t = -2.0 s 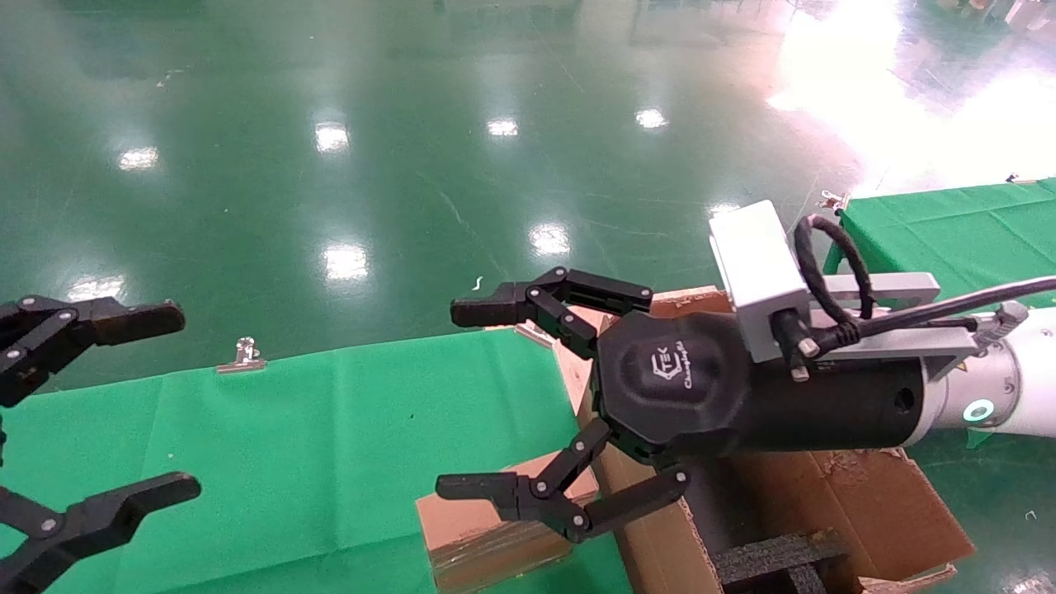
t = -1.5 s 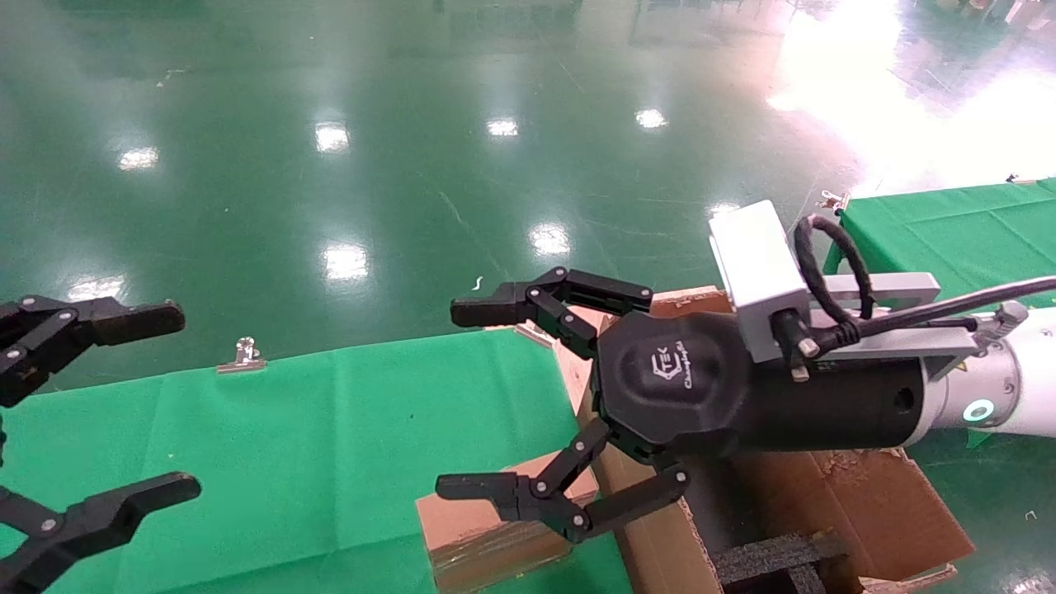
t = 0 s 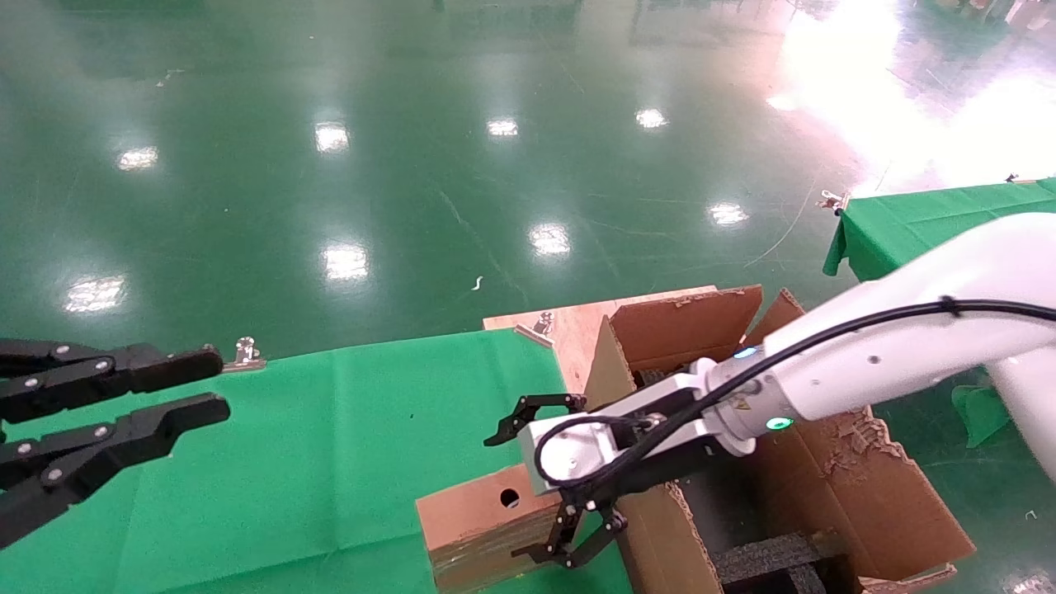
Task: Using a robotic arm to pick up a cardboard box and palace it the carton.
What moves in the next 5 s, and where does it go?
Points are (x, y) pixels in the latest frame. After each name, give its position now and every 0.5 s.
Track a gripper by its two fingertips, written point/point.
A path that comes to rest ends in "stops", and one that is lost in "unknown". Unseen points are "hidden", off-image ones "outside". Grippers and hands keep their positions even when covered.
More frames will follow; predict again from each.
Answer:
small cardboard box: (507, 521) (507, 521) (507, 521) (507, 521) (505, 493) (516, 418) (549, 330) (635, 274) (767, 288) (820, 323) (829, 338)
robot's left gripper: (87, 445)/(82, 391) (90, 422)/(89, 410) (90, 425)/(88, 407) (85, 453)/(78, 384) (63, 495)/(54, 360) (46, 516)/(37, 350) stops
robot's right gripper: (519, 542)/(496, 455) (536, 531)/(503, 457) (540, 534)/(506, 463) (532, 527)/(505, 470) (522, 508)/(510, 479) (533, 387)/(527, 370) (571, 283)/(566, 266) (658, 269)/(654, 252) (805, 296)/(804, 281) (843, 316)/(843, 302) (849, 322)/(854, 311)

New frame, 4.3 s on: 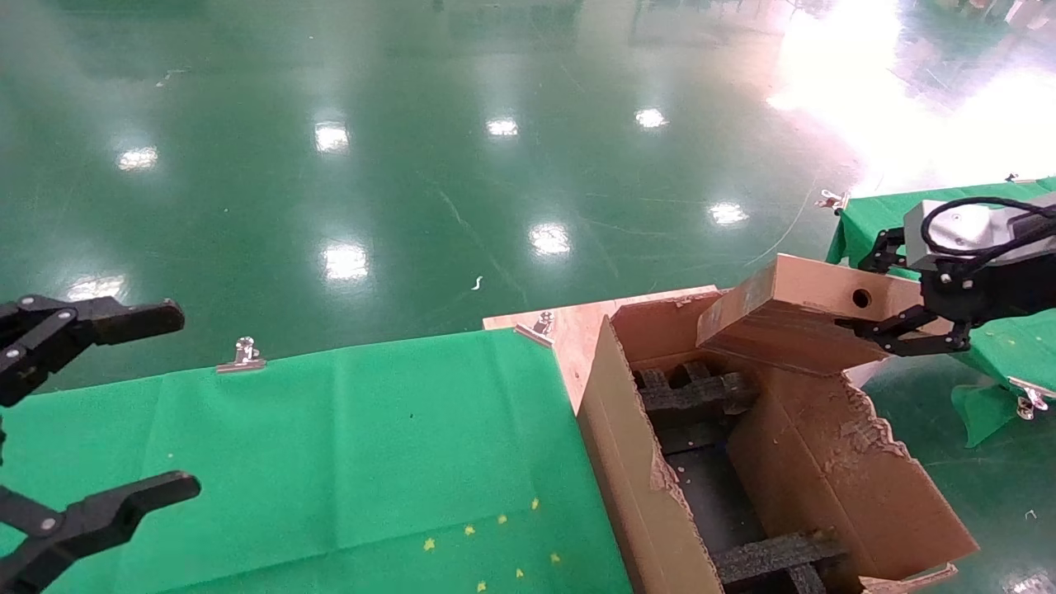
small cardboard box: (817, 317) (826, 332) (834, 346) (843, 361) (835, 387) (827, 412) (811, 429) (795, 439) (785, 447) (781, 455) (779, 461)
robot's right gripper: (839, 315)/(839, 301) (844, 317)/(846, 304) (858, 333)/(866, 326) (861, 345)/(870, 341) (859, 370)/(869, 367) (846, 394)/(855, 392) (819, 408)/(828, 406) (796, 421)/(805, 418) (781, 436)/(790, 433) (776, 451)/(784, 448) (771, 459)/(780, 456)

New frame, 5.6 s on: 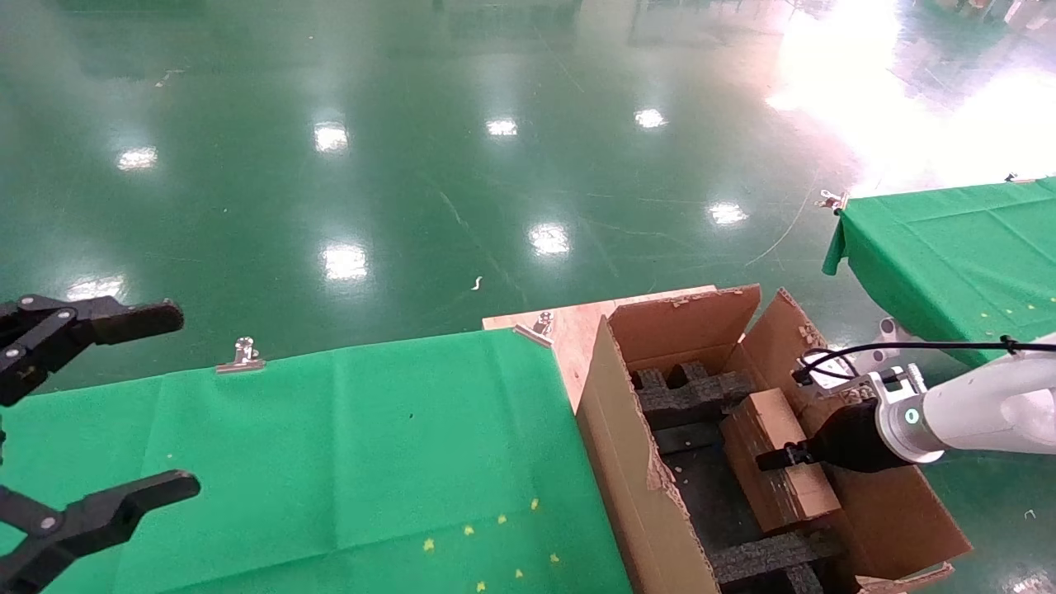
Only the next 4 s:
small cardboard box: (779, 462) (787, 477) (762, 479) stops
robot's right gripper: (770, 455)/(788, 450) (766, 441)/(801, 431) (735, 361)/(779, 346) (663, 292)/(700, 269) (645, 291)/(680, 266) (579, 307)/(609, 275) (520, 324)/(545, 276) (481, 358)/(500, 281) (457, 446)/(466, 317)

